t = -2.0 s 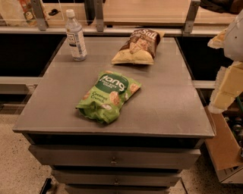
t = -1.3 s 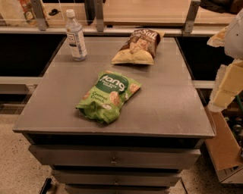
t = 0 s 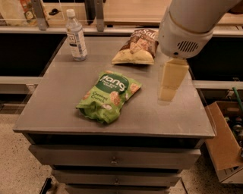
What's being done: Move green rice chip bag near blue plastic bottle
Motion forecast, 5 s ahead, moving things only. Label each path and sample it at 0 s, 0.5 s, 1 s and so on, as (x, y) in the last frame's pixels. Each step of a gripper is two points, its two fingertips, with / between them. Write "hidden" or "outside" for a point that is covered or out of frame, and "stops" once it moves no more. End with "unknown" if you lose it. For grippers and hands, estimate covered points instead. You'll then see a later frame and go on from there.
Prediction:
green rice chip bag: (108, 96) (108, 96) (108, 96) (108, 96) (108, 96) (108, 96) (108, 96) (108, 96) (107, 95) (106, 91) (105, 86)
robot gripper: (164, 103)/(156, 37) (155, 104)/(145, 37) (149, 105)/(131, 35) (147, 106)/(129, 35) (140, 112)/(115, 47) (140, 116)/(101, 62) (138, 117)/(92, 71) (126, 114)/(83, 69) (119, 109)/(79, 71) (115, 102)/(81, 75) (113, 95)/(92, 78)

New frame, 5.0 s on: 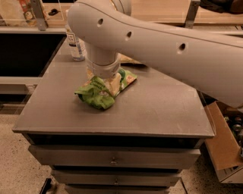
green rice chip bag: (105, 86) (103, 85) (94, 83) (88, 77) (85, 72) (83, 67) (83, 65) (84, 65) (85, 62) (86, 61) (86, 60)
robot gripper: (113, 95)/(92, 78) (111, 93)/(94, 78) (103, 92)/(87, 76) (94, 87)/(81, 70) (89, 82)/(79, 66) (87, 78)/(79, 62) (86, 77)/(79, 60) (86, 76)/(80, 60) (87, 73)/(80, 57) (87, 72)/(81, 56) (88, 72)/(82, 56)

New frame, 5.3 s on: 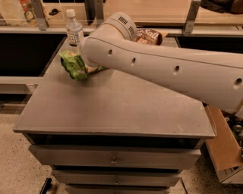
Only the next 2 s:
green rice chip bag: (87, 59) (87, 57) (87, 54) stops
robot gripper: (88, 72)/(82, 55) (88, 70)/(81, 53) (88, 68)/(80, 50) (88, 68)/(79, 49) (88, 68)/(78, 46)

